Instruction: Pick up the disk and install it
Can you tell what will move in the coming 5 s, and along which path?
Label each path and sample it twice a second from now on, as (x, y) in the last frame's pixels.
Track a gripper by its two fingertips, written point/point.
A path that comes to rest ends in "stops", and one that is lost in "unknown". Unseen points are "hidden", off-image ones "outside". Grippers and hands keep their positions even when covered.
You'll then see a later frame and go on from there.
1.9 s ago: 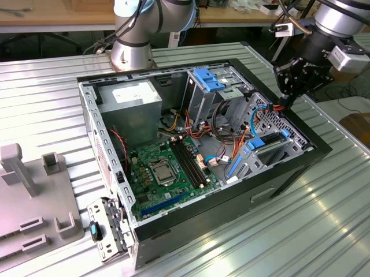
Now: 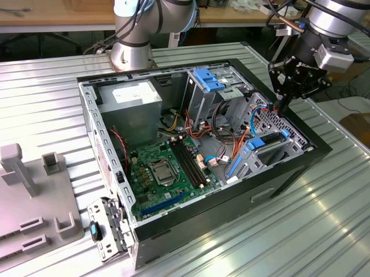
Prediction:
black power plug with red-orange wires: (280, 111) (280, 112) (280, 112) (280, 113) (279, 113) (278, 113) (277, 113) (276, 113) (275, 113) (277, 116) (278, 119)
gripper: (280, 105)/(283, 105) (280, 105)/(283, 106) (280, 106)/(283, 107) (280, 106)/(283, 107) (280, 106)/(283, 107) (279, 106)/(282, 108) (278, 107)/(280, 109) (277, 108)/(280, 109) (277, 108)/(280, 110) (277, 109)/(279, 110) (282, 115)/(284, 117)

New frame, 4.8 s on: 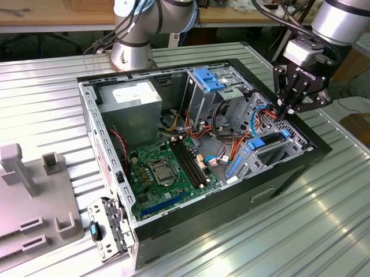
black power plug with red-orange wires: (279, 118) (277, 121) (276, 122) (276, 123) (275, 123) (275, 123) (276, 125) (276, 127) (276, 130) stops
gripper: (281, 113)/(283, 115) (280, 116)/(283, 118) (279, 118)/(281, 119) (279, 118)/(281, 120) (279, 118)/(281, 120) (279, 118)/(281, 120) (281, 120)/(283, 122) (281, 123)/(284, 125) (280, 125)/(282, 127) (280, 127)/(282, 129) (279, 128)/(281, 130)

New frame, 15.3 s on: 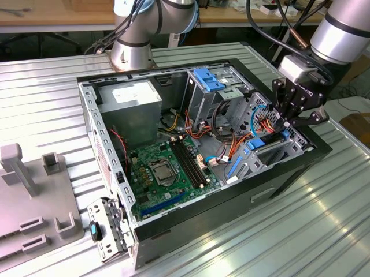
gripper: (280, 127)/(280, 127) (280, 127)/(280, 127) (281, 126)/(281, 126) (283, 123)/(283, 124) (284, 122)/(285, 122) (289, 114)/(290, 115) (287, 113)/(287, 113) (282, 106)/(282, 106) (277, 101)/(277, 101) (272, 97)/(278, 103) (267, 96)/(275, 103)

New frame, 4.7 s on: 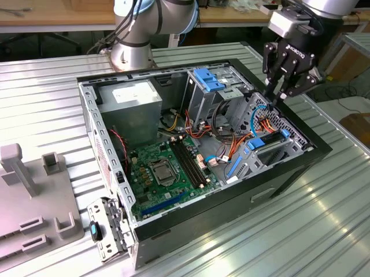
blue SATA cable plug: (269, 107) (268, 107) (268, 107) (268, 109) (268, 112) (268, 115) (268, 116) (269, 119) (273, 125) stops
gripper: (269, 95)/(278, 103) (267, 97)/(275, 104) (267, 101)/(275, 108) (268, 103)/(276, 110) (272, 107)/(276, 110) (271, 111)/(275, 114) (271, 113)/(275, 116) (271, 112)/(276, 116) (278, 121)/(284, 126) stops

